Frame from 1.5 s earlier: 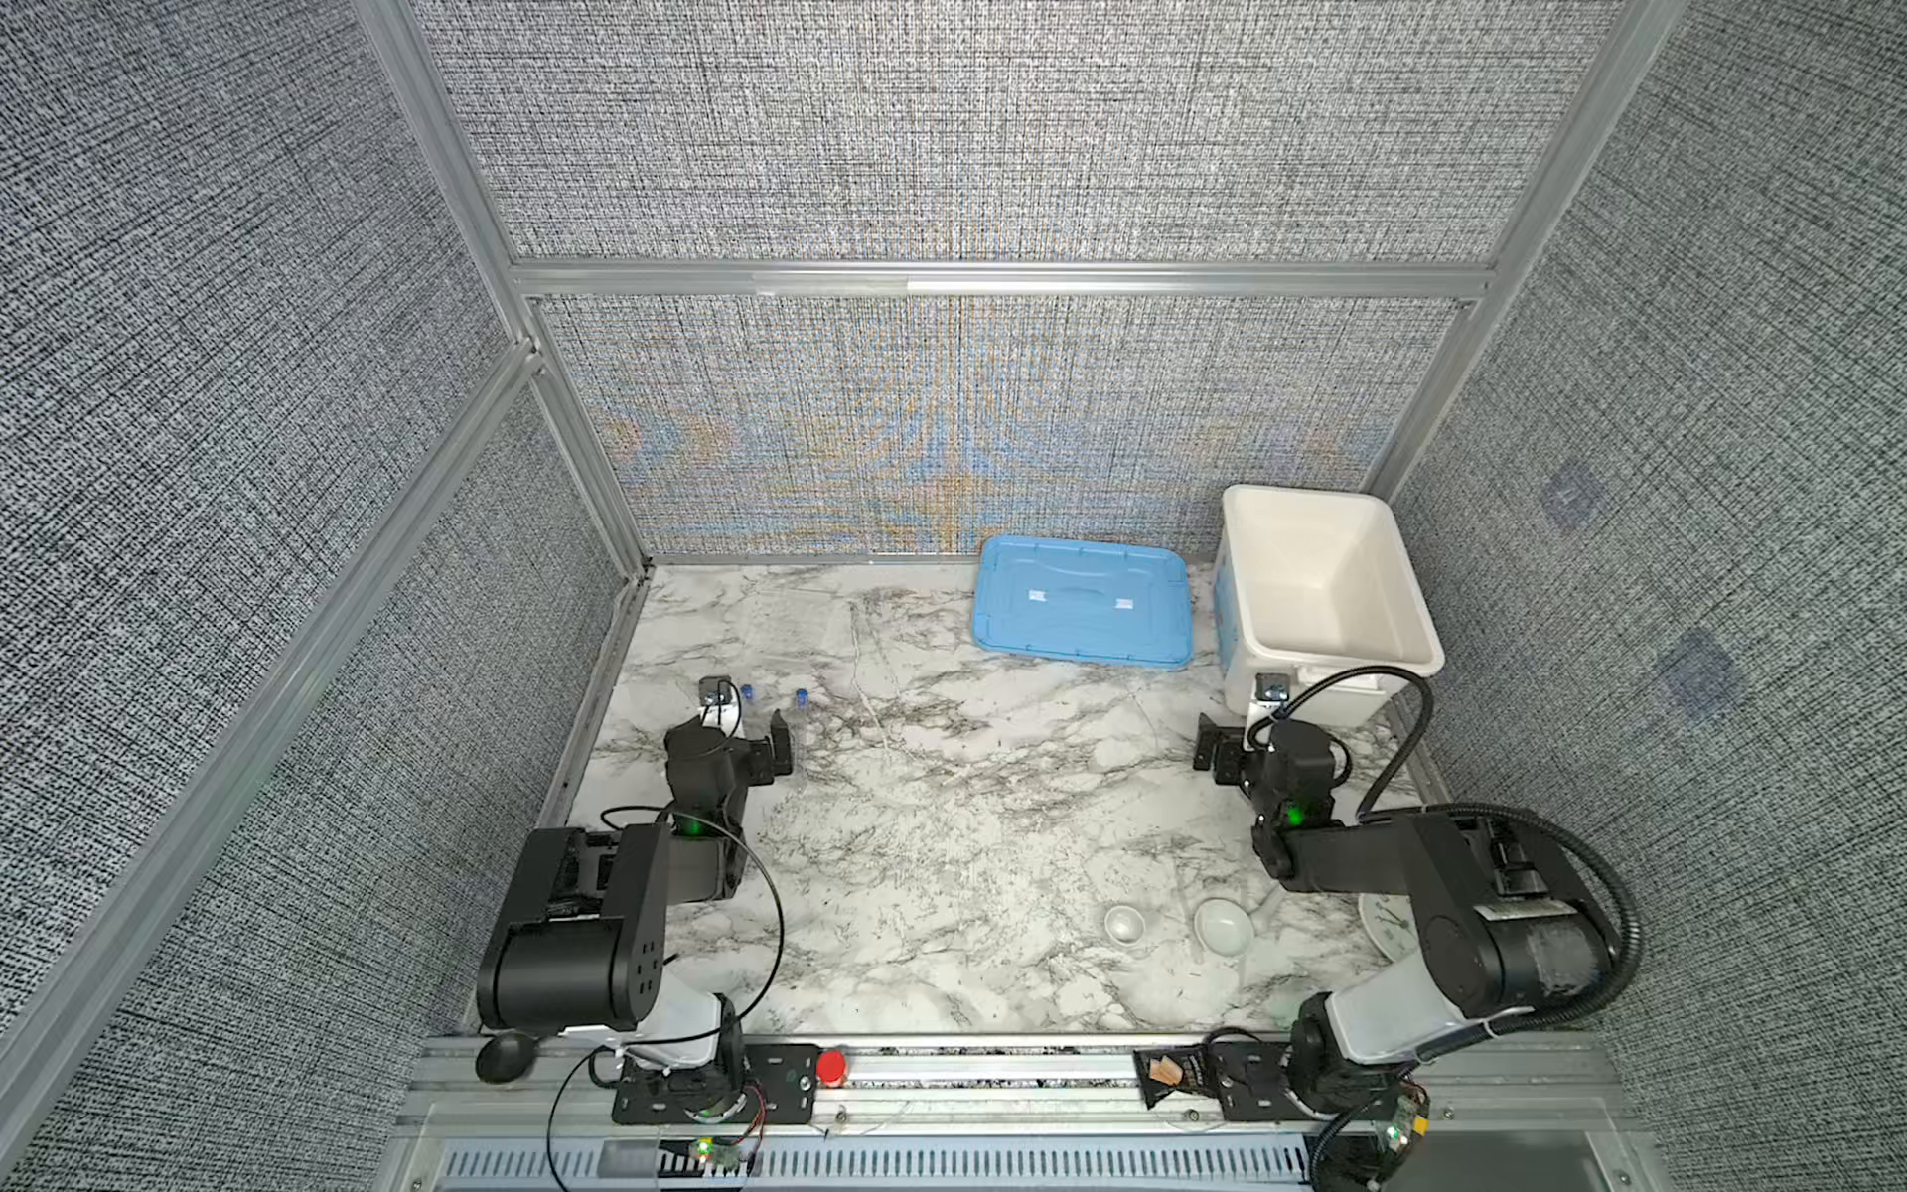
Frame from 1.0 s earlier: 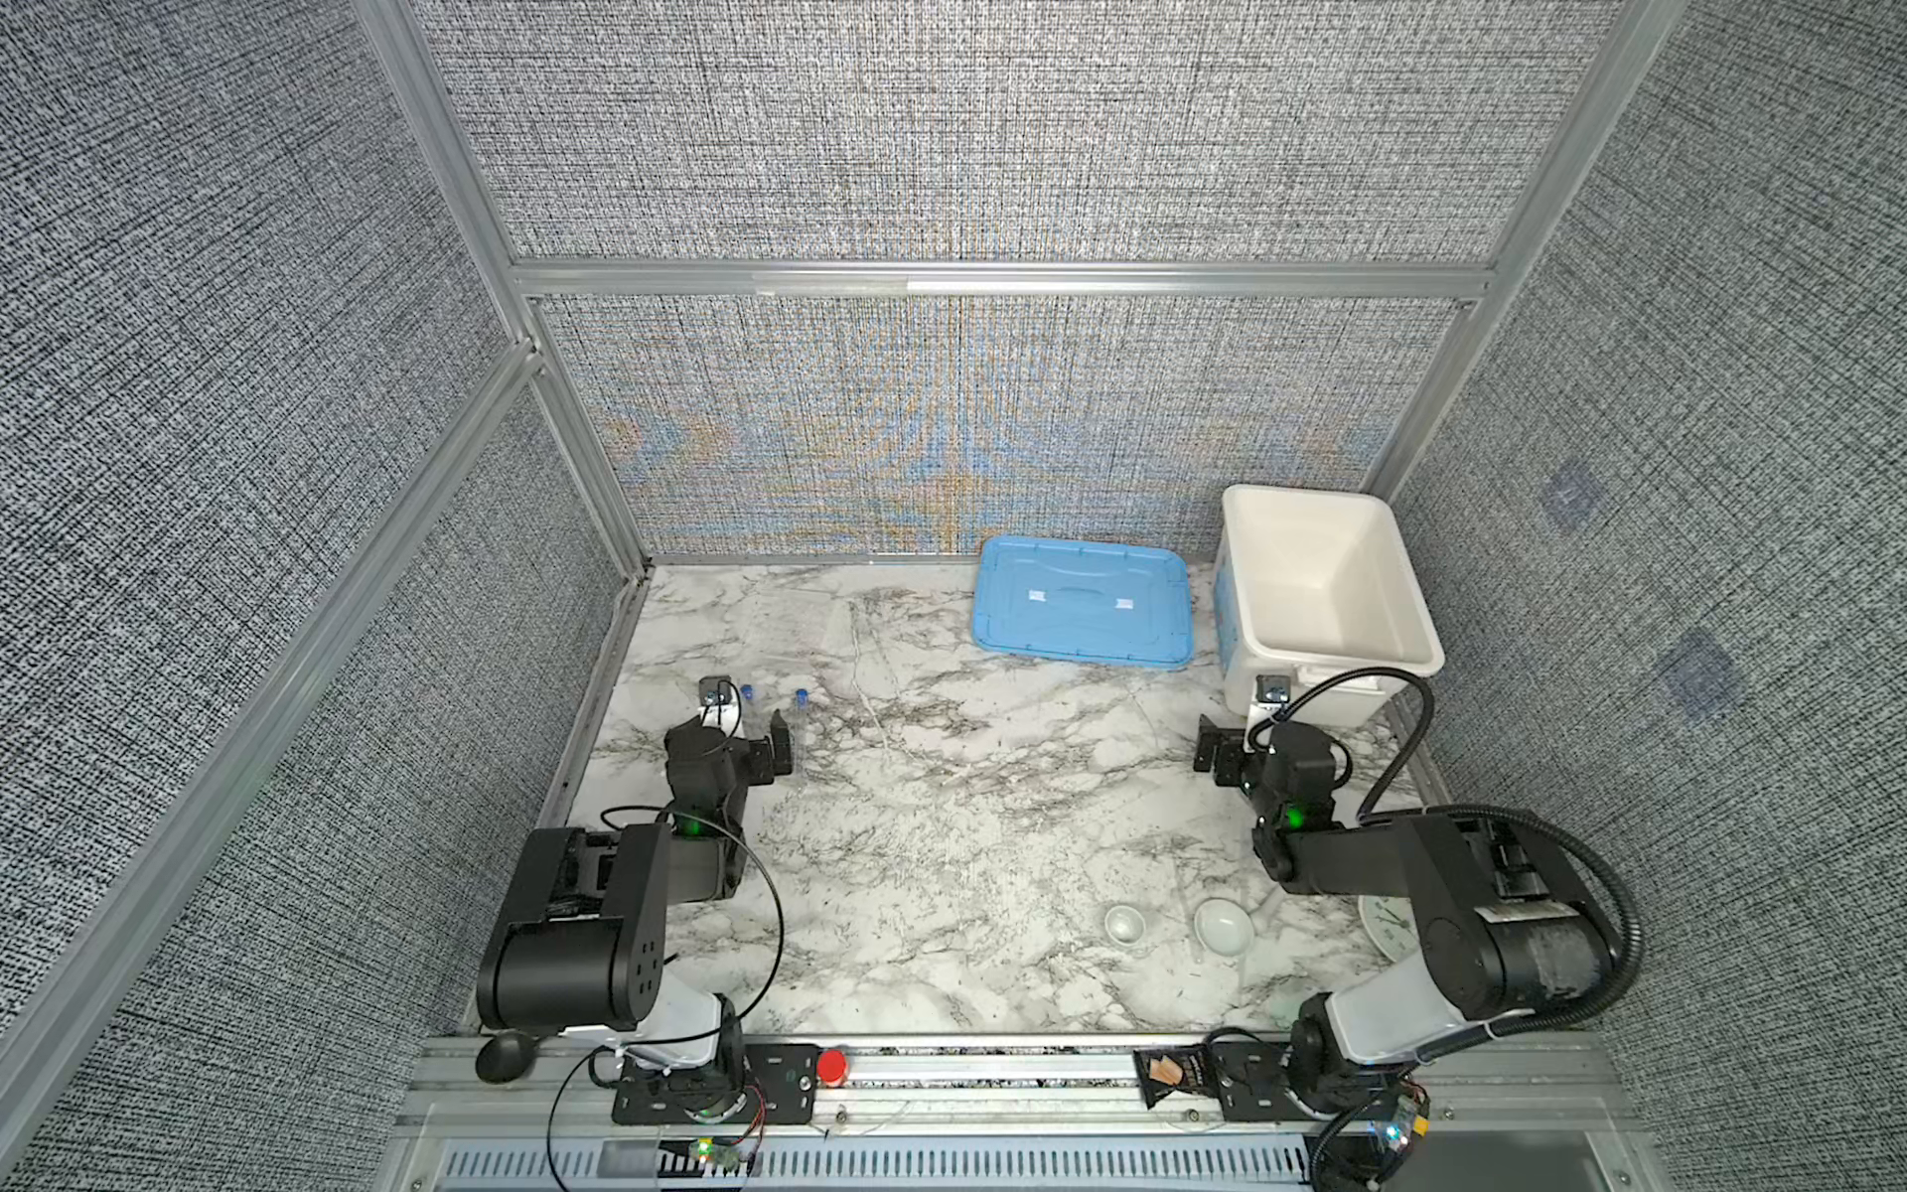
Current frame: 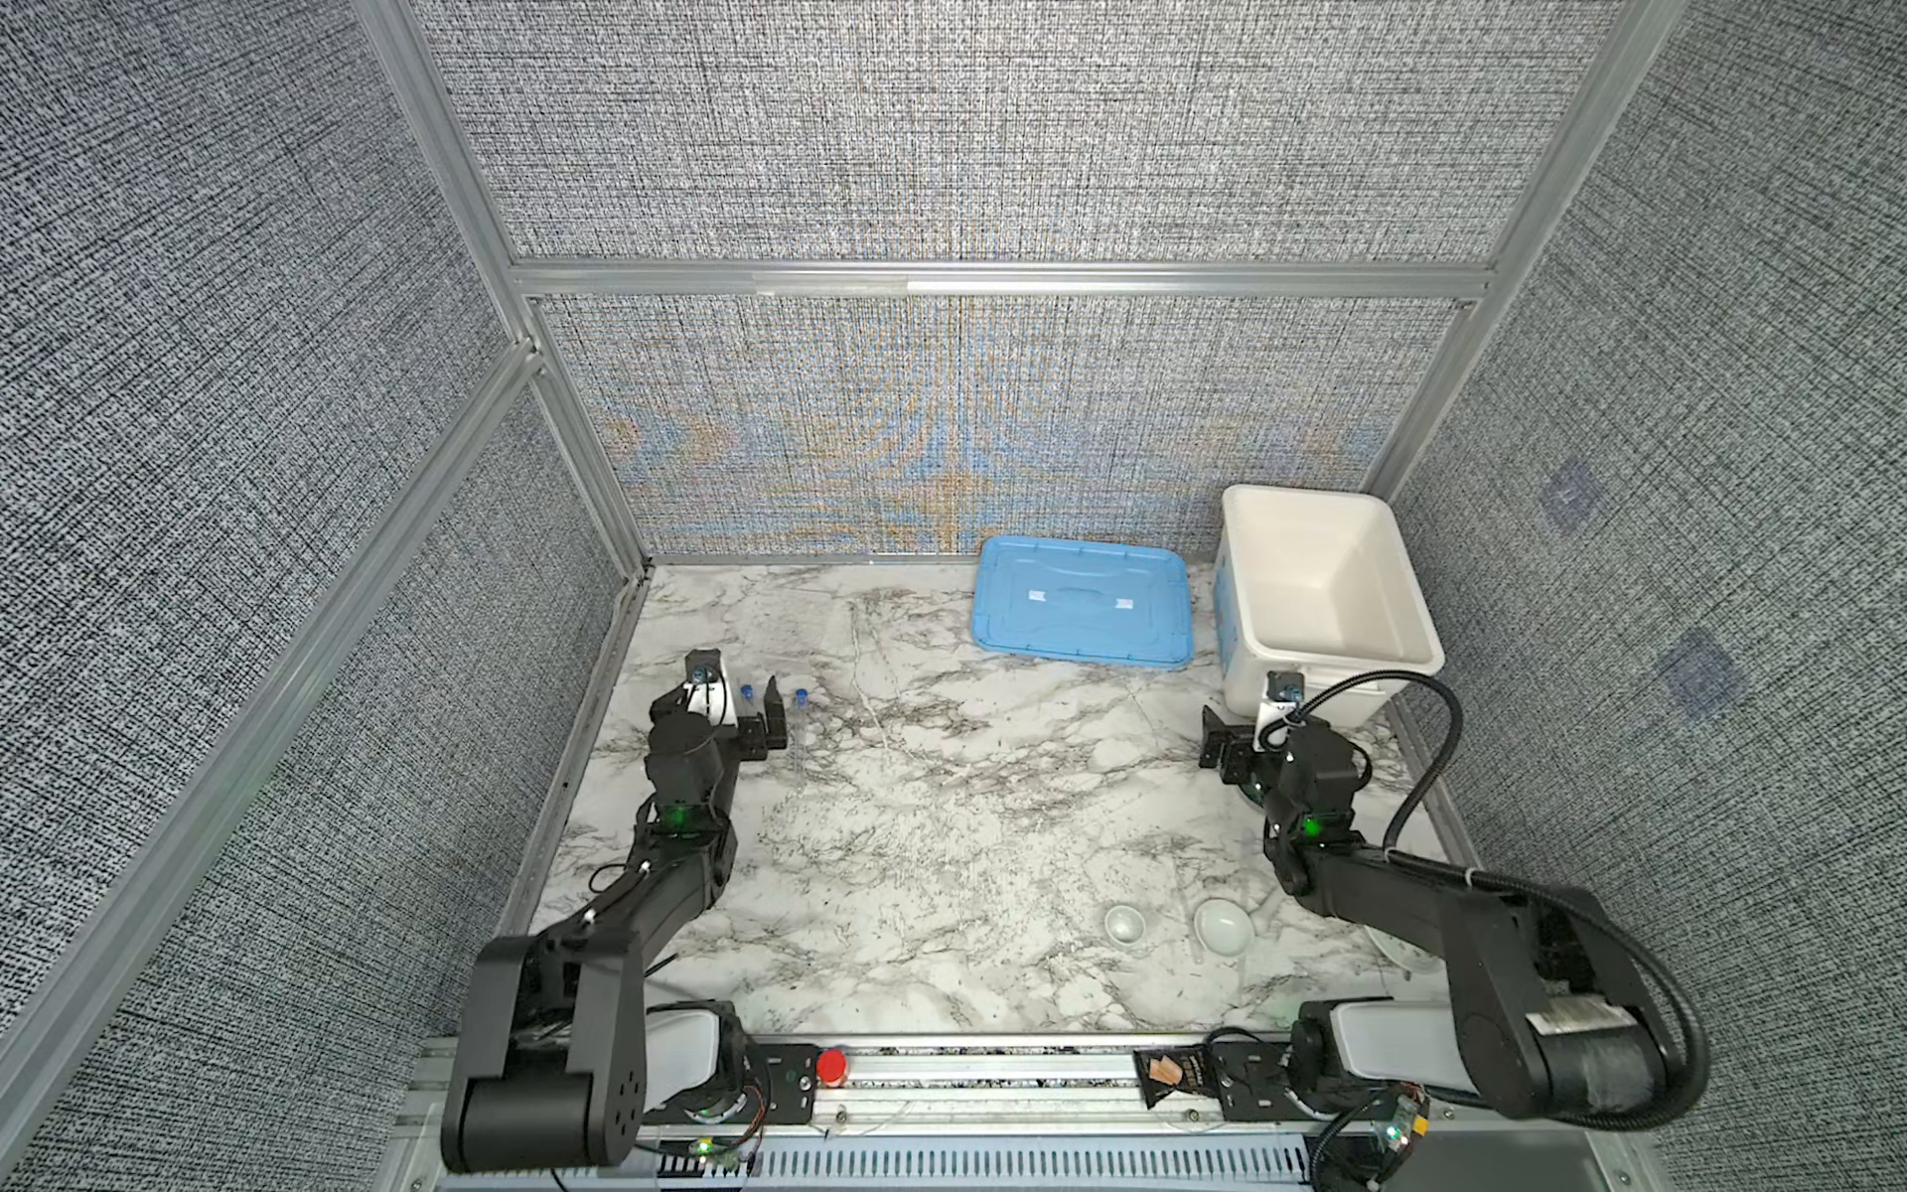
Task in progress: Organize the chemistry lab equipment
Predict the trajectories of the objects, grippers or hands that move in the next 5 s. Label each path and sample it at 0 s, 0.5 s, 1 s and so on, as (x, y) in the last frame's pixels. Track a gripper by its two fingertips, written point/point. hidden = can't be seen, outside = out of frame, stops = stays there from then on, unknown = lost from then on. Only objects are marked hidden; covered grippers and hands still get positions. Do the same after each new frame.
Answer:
robot's left gripper: (692, 684)/(770, 682) (688, 633)/(772, 631) (761, 656)/(829, 655) (845, 655)/(911, 664) (786, 648)/(861, 649) (744, 638)/(815, 632) (744, 640)/(808, 639) (754, 662)/(816, 663) (762, 664)/(818, 665) stops
robot's right gripper: (1205, 710)/(1280, 709) (1148, 701)/(1222, 679) (1150, 634)/(1213, 619) (1100, 634)/(1153, 619) (1003, 644)/(1048, 634) (997, 662)/(1057, 649) (1053, 649)/(1122, 631) (1060, 643)/(1131, 627) (1050, 635)/(1119, 624) stops

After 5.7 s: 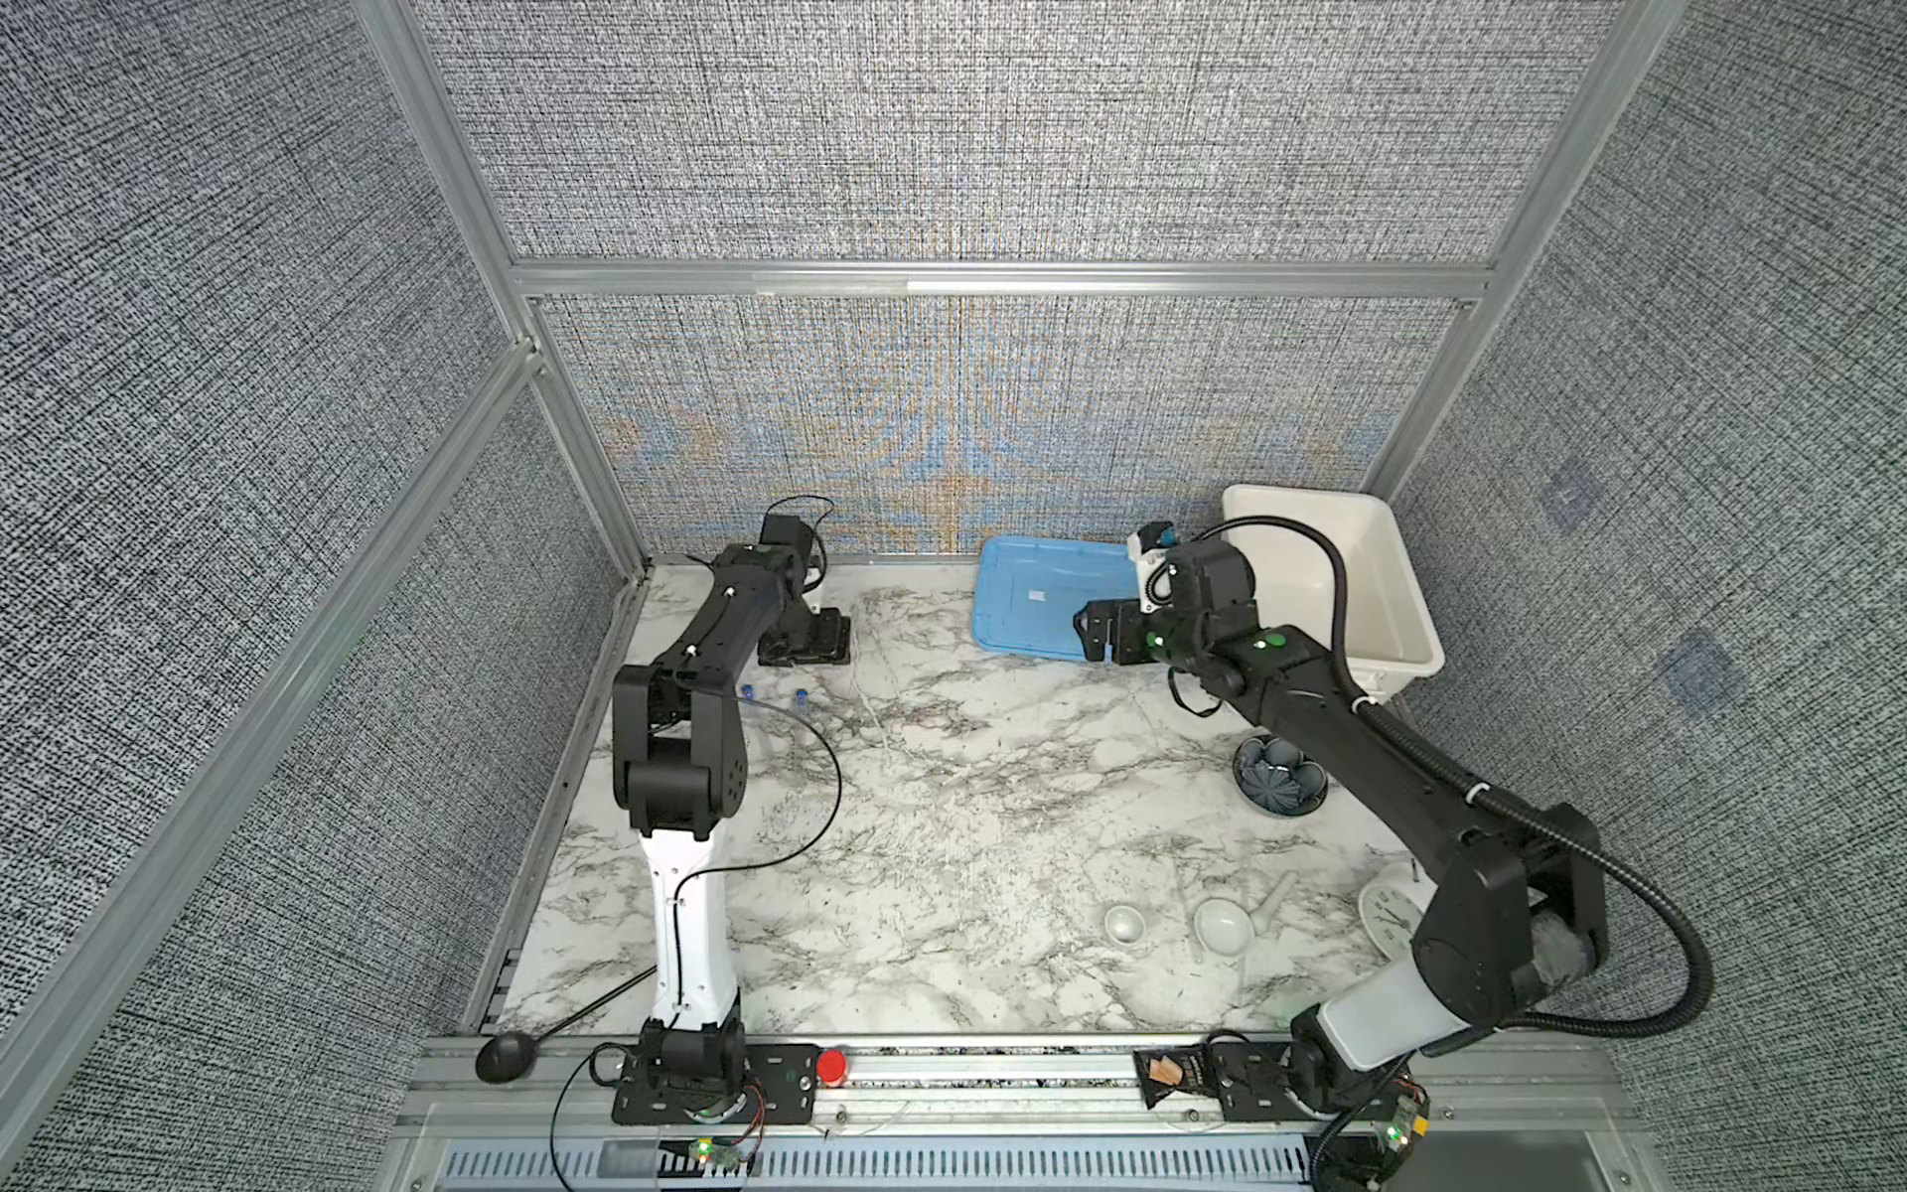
robot's left gripper: (799, 662)/(848, 661) (903, 790)/(952, 810) (943, 862)/(980, 904) (972, 869)/(1001, 926) (968, 814)/(1005, 886) (865, 676)/(936, 705) (786, 655)/(843, 647) (782, 678)/(823, 670) (786, 695)/(813, 694) (800, 699)/(817, 699) (824, 710)/(837, 708)
robot's right gripper: (1077, 619)/(1146, 614) (1108, 592)/(1177, 594) (1140, 590)/(1208, 601) (1156, 581)/(1222, 599) (1157, 584)/(1219, 605) (1138, 562)/(1198, 589) (1214, 573)/(1275, 619) (1218, 576)/(1282, 620) (1210, 589)/(1272, 634) (1193, 599)/(1254, 641) (1179, 602)/(1240, 644)

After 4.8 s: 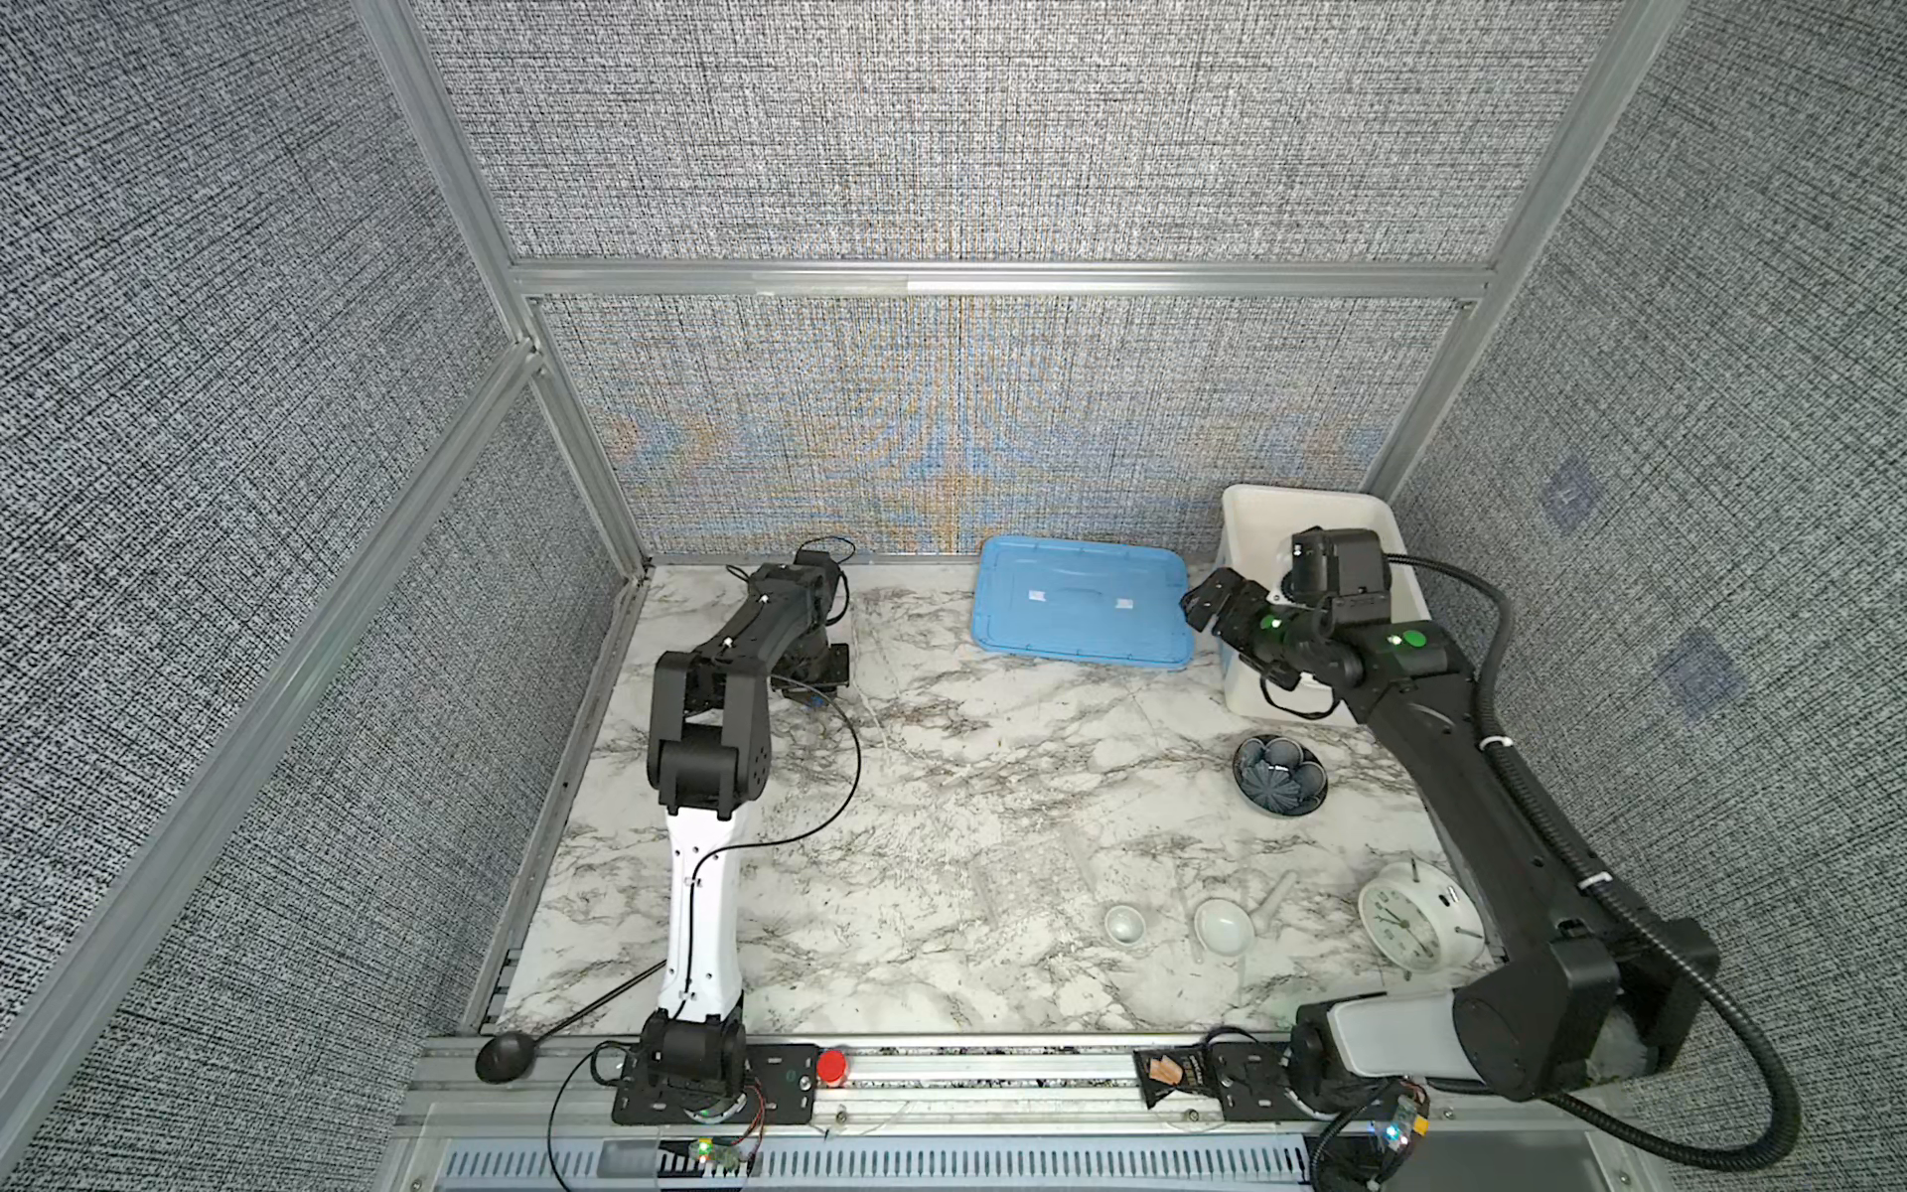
clear test tube with blue cap: (802, 724) (816, 727) (861, 750) (906, 773) (921, 785) (926, 785) (929, 786) (935, 792) (950, 796) (965, 796) (968, 796)
robot's left gripper: (814, 705)/(829, 704) (835, 708)/(848, 706) (901, 732)/(914, 732) (929, 757)/(942, 757) (930, 741)/(951, 739) (831, 726)/(865, 714) (784, 749)/(827, 731) (820, 780)/(858, 757) (839, 770)/(874, 745) (853, 761)/(887, 737) (850, 755)/(885, 732)
robot's right gripper: (1185, 600)/(1246, 642) (1179, 603)/(1239, 644) (1174, 629)/(1236, 669) (1130, 675)/(1207, 698) (1094, 679)/(1162, 699) (955, 708)/(998, 715) (929, 748)/(971, 750) (930, 757)/(961, 761) (954, 770)/(976, 773) stops

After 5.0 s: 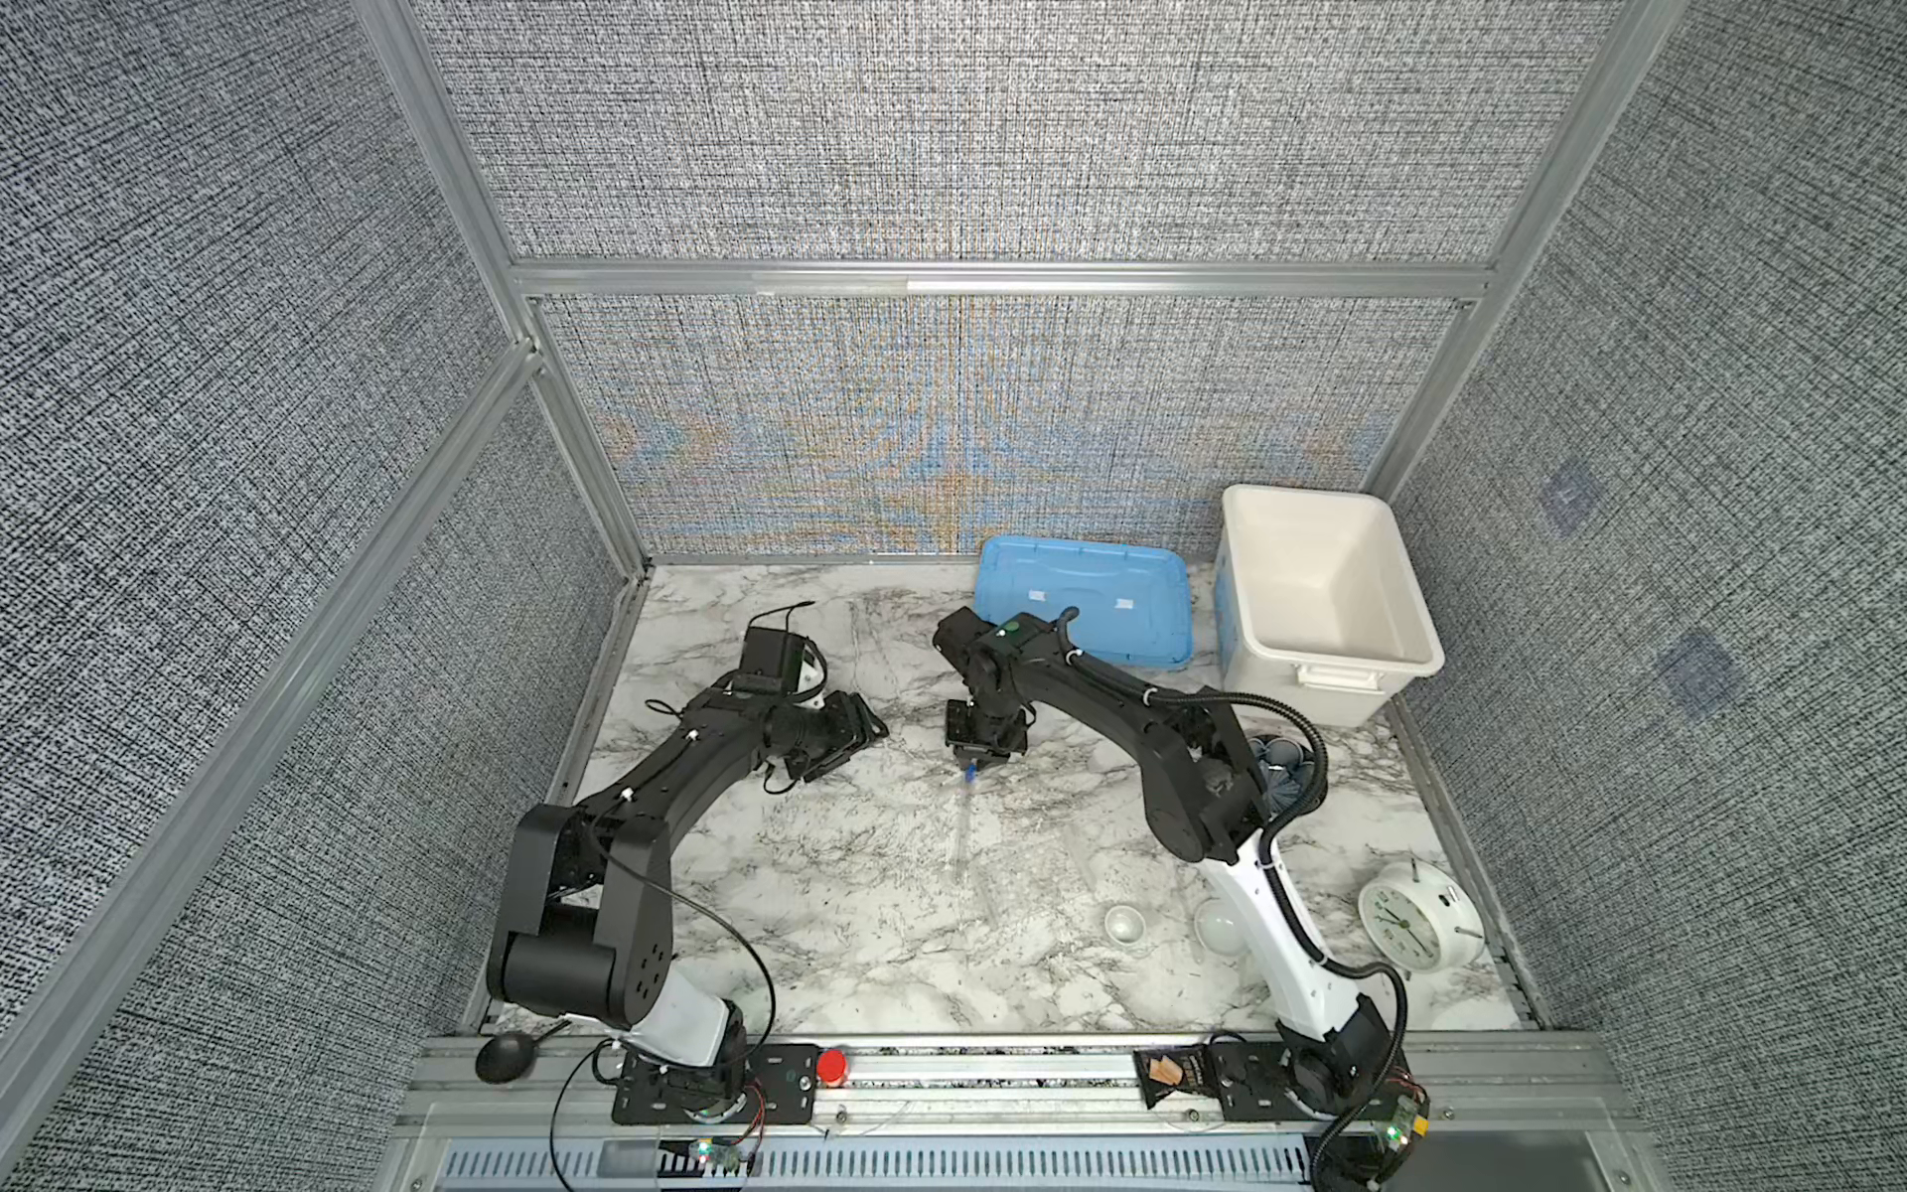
clear test tube with blue cap: (968, 796) (990, 788) (1012, 780) (1034, 772) (1049, 787) (1064, 802) (1067, 817) (1067, 827) (1067, 836) (1073, 828) (1064, 819)
robot's left gripper: (850, 755)/(885, 732) (846, 758)/(882, 735) (847, 747)/(884, 726) (860, 750)/(896, 728) (883, 750)/(920, 729) (898, 747)/(935, 727) (897, 755)/(935, 735) (897, 751)/(935, 732) (890, 764)/(930, 746) (884, 758)/(927, 739) (866, 738)/(912, 724)
robot's right gripper: (965, 764)/(981, 766) (967, 763)/(979, 765) (972, 745)/(984, 748) (1019, 723)/(1032, 725) (1051, 711)/(1062, 711) (1068, 729)/(1080, 728) (1066, 748)/(1079, 746) (1051, 749)/(1063, 747) (1055, 772)/(1073, 769) (1049, 758)/(1081, 753) (1041, 776)/(1097, 760)

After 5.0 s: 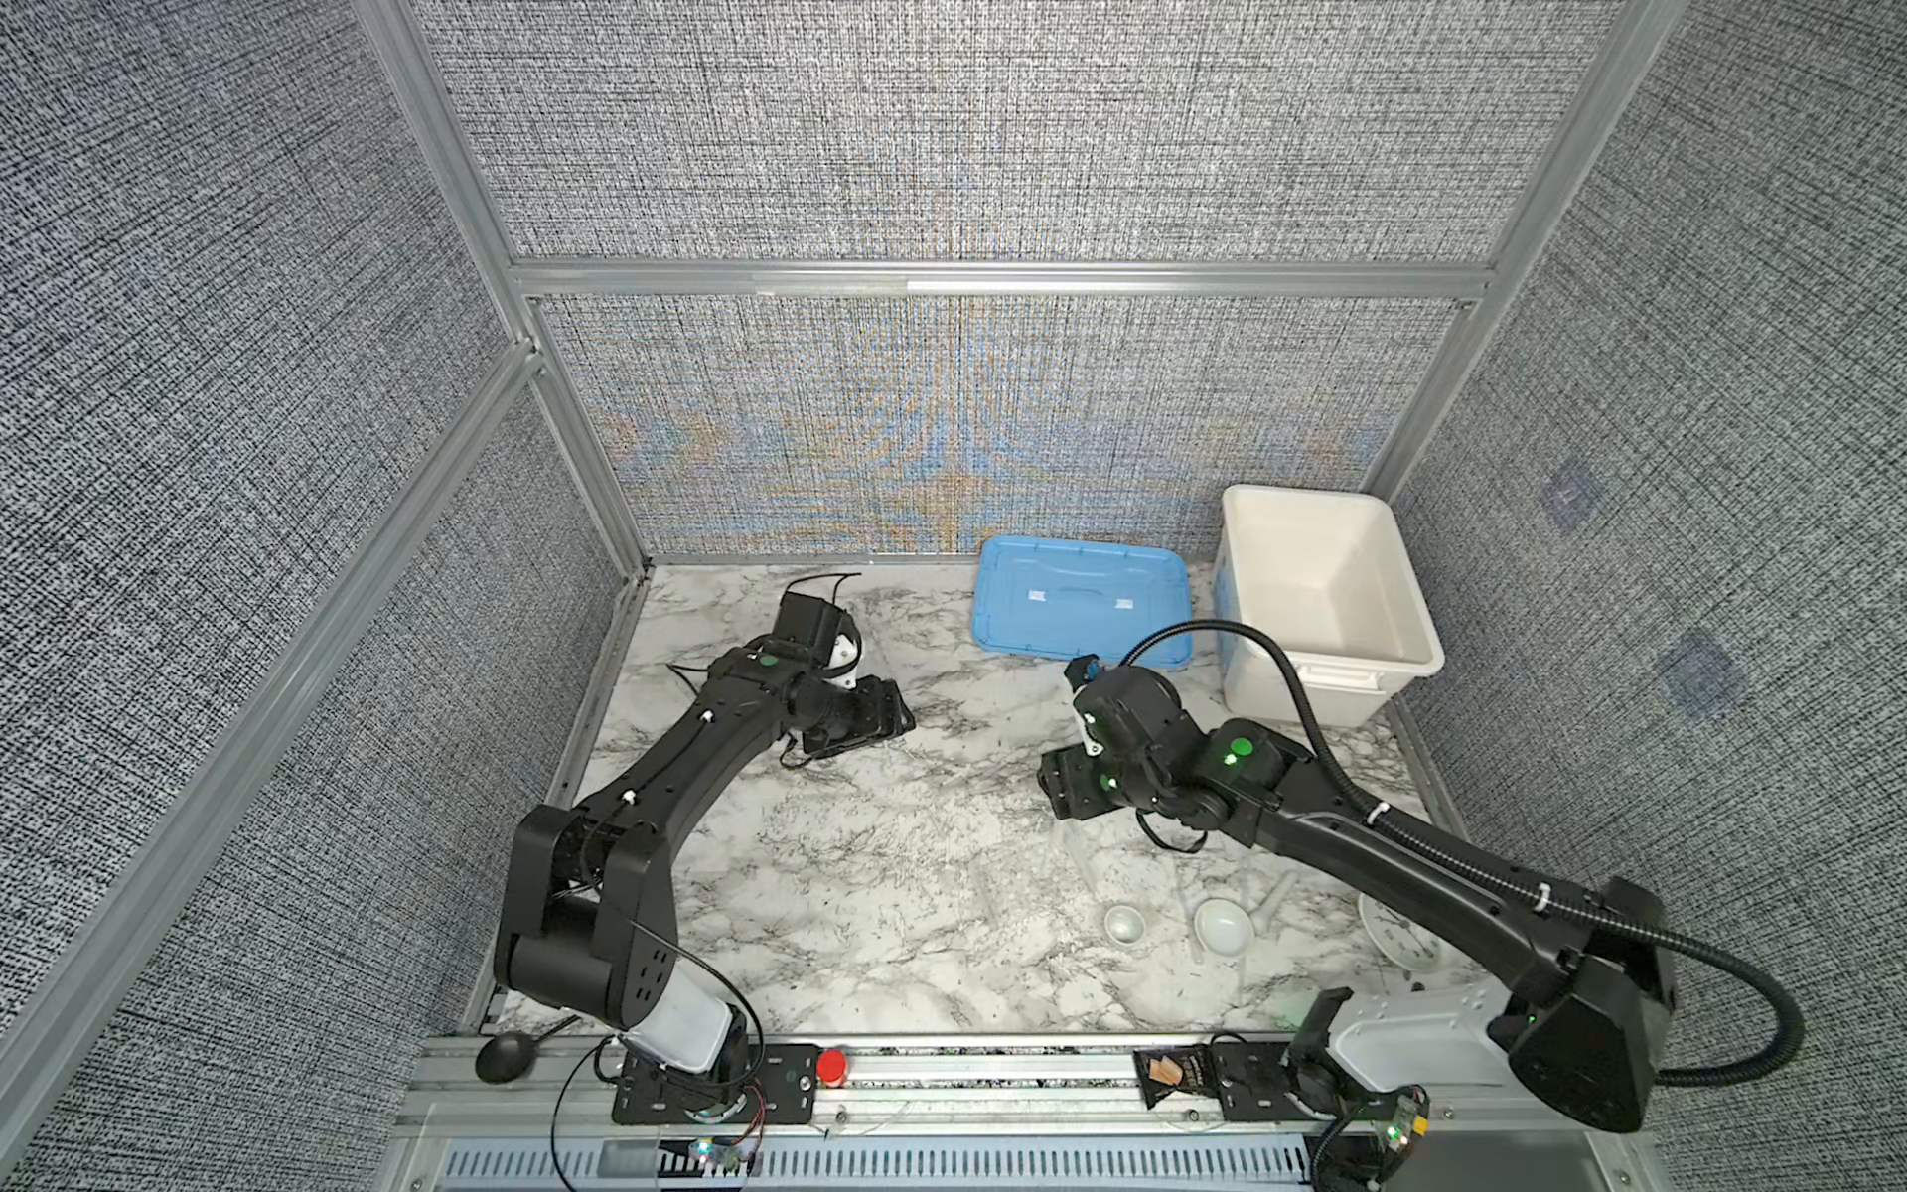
robot's left gripper: (866, 738)/(912, 724) (860, 758)/(907, 744) (861, 756)/(908, 743) (857, 761)/(905, 748) (825, 723)/(880, 714) (738, 694)/(802, 680) (718, 675)/(765, 661) (731, 687)/(765, 677) (736, 694)/(764, 686) stops
robot's right gripper: (1041, 776)/(1097, 760) (1040, 790)/(1091, 777) (1053, 795)/(1102, 789) (1058, 787)/(1109, 783) (1060, 738)/(1113, 739) (1036, 713)/(1108, 699) (1049, 709)/(1124, 693) (1056, 704)/(1133, 690) stops

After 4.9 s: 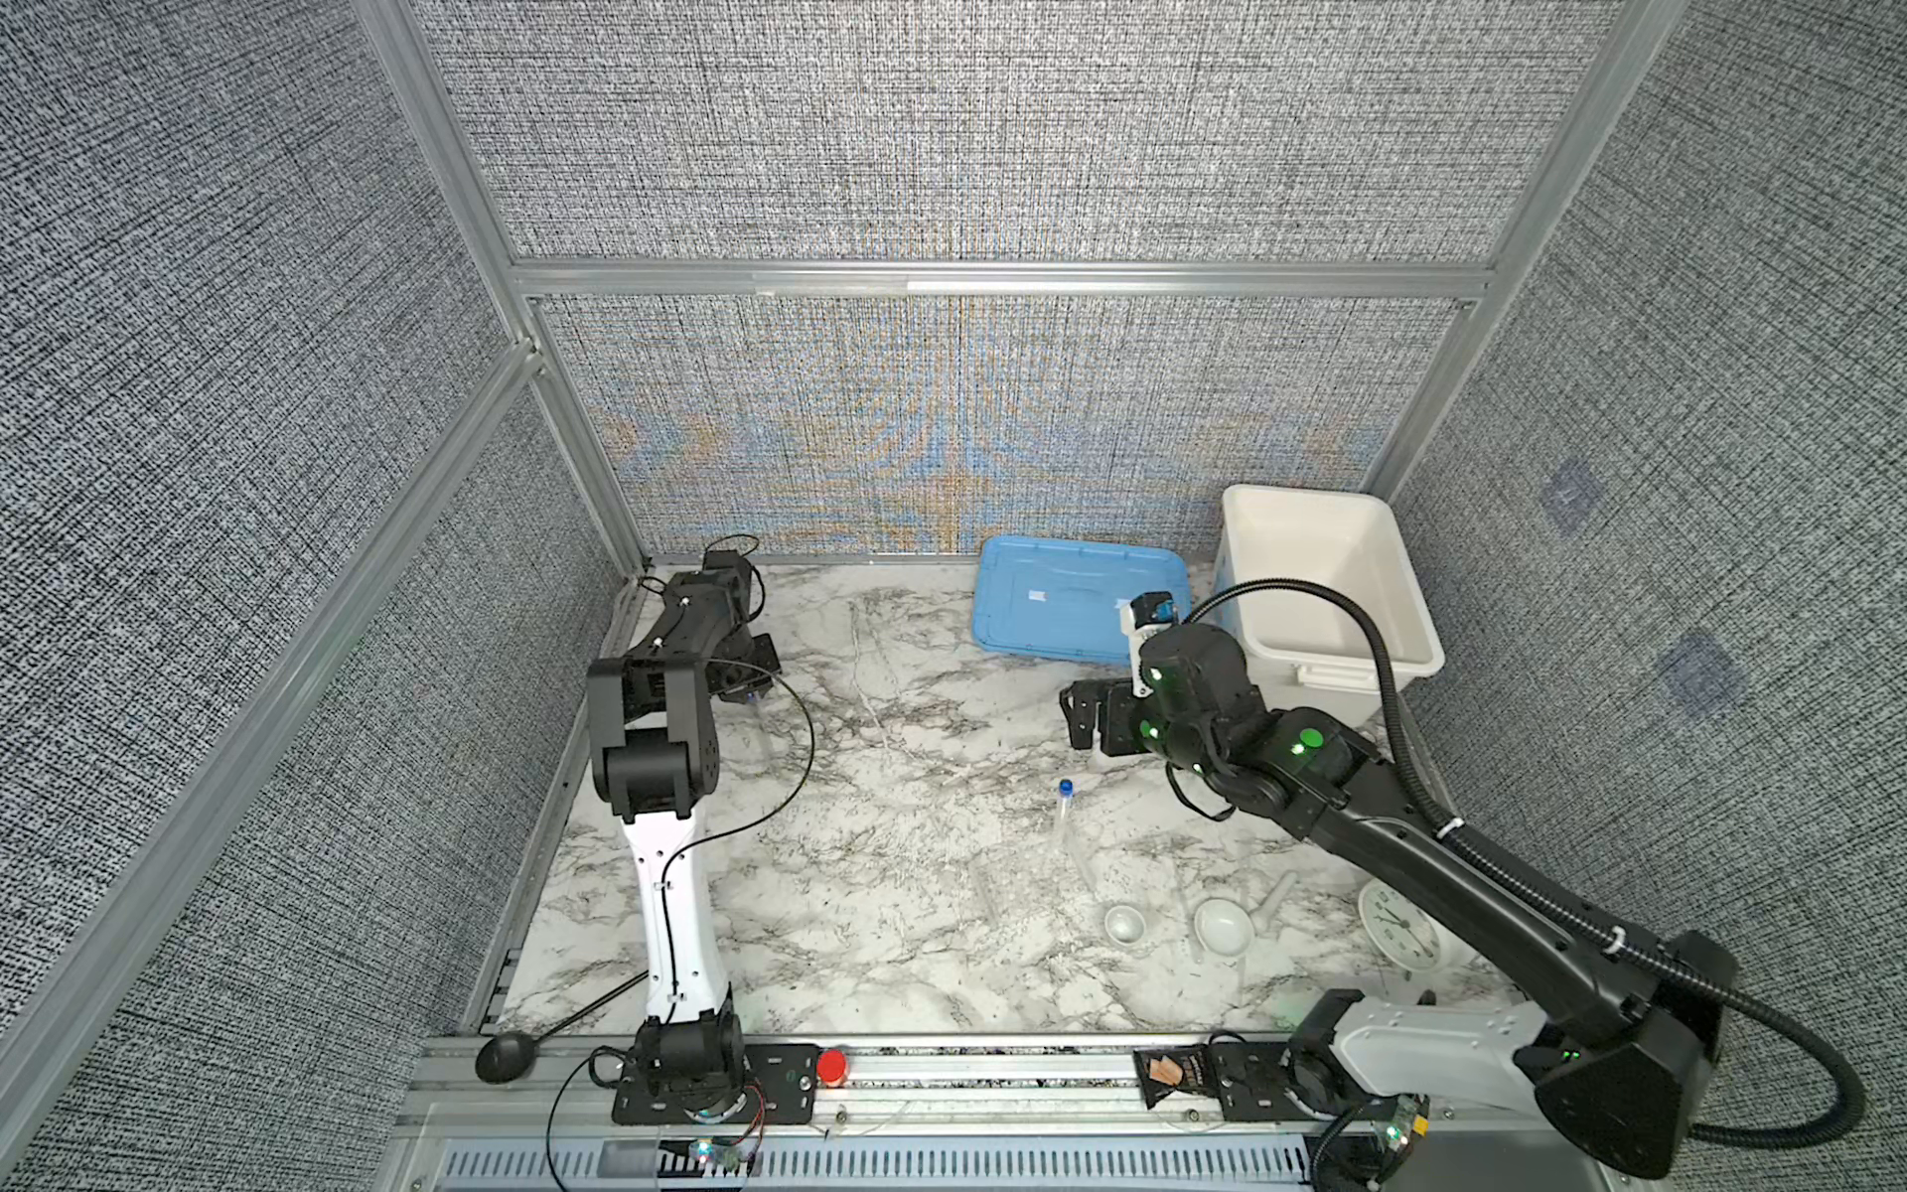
clear test tube with blue cap: (751, 718) (751, 718) (751, 718) (751, 721) (825, 743) (891, 738) (941, 727) (965, 724) stops
robot's left gripper: (747, 701)/(762, 696) (744, 703)/(761, 697) (746, 700)/(760, 695) (750, 701)/(760, 697) (818, 728)/(829, 724) (893, 716)/(904, 711) (942, 680)/(953, 674) (960, 678)/(969, 673) (966, 674)/(976, 668) (964, 673)/(978, 665) (946, 664)/(984, 646)
robot's right gripper: (1063, 696)/(1141, 690) (1055, 690)/(1133, 682) (1058, 692)/(1136, 677) (1065, 692)/(1144, 673) (1055, 708)/(1132, 690) (1024, 719)/(1095, 701) (961, 706)/(1002, 702) (946, 710)/(968, 719) stops

